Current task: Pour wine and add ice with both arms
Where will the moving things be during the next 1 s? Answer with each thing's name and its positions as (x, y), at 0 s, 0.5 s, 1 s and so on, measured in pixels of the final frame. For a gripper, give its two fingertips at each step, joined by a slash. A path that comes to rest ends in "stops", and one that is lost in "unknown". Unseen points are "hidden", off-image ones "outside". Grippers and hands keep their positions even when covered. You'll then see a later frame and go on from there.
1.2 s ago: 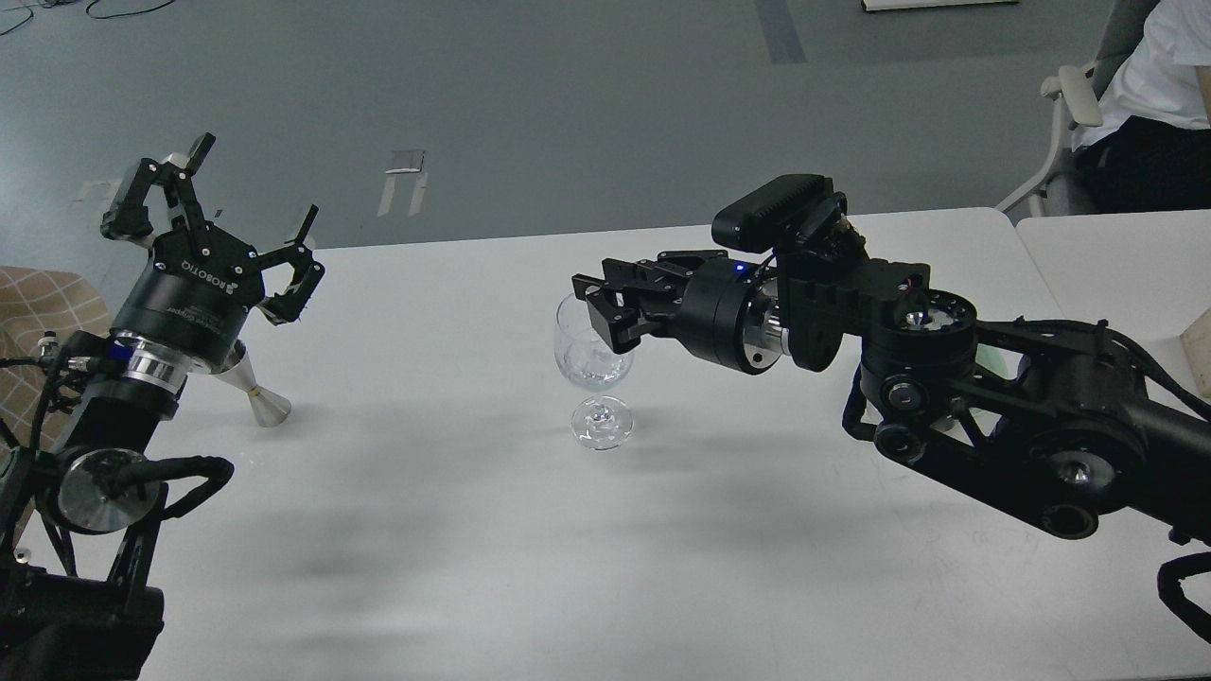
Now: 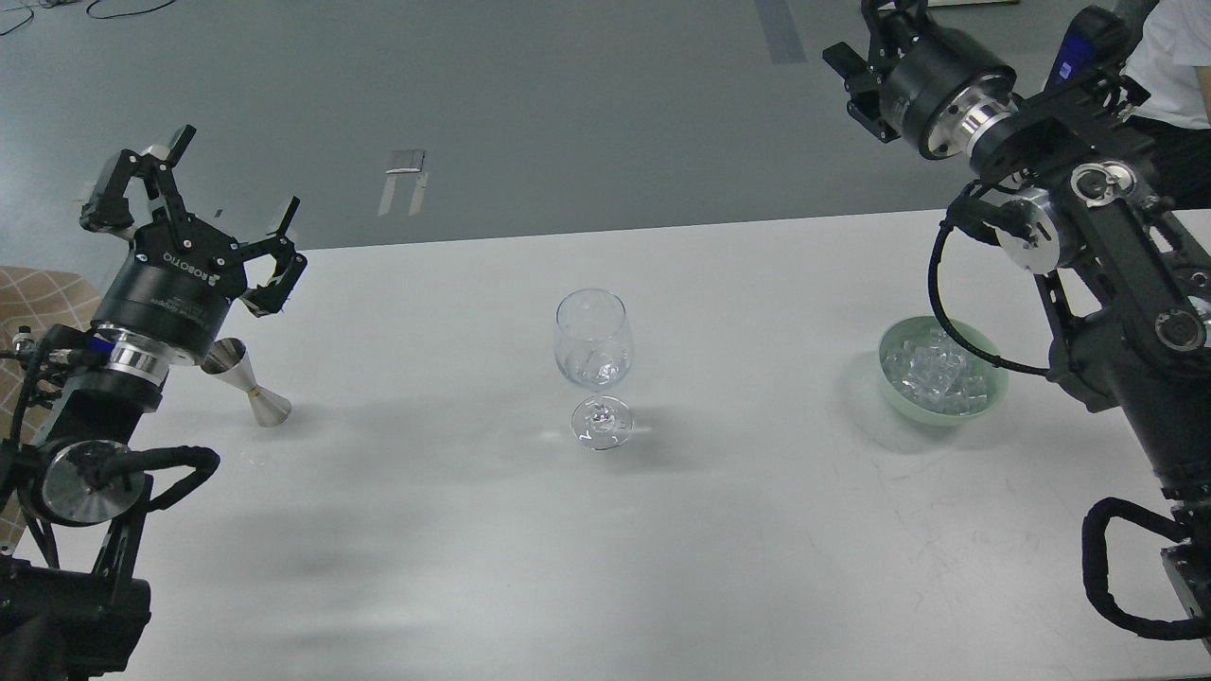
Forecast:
robot's left gripper: (192, 133)/(289, 197) (158, 66)/(257, 133) (211, 44)/(292, 116)
robot's right gripper: outside/(826, 49) outside/(916, 38) outside/(895, 44)

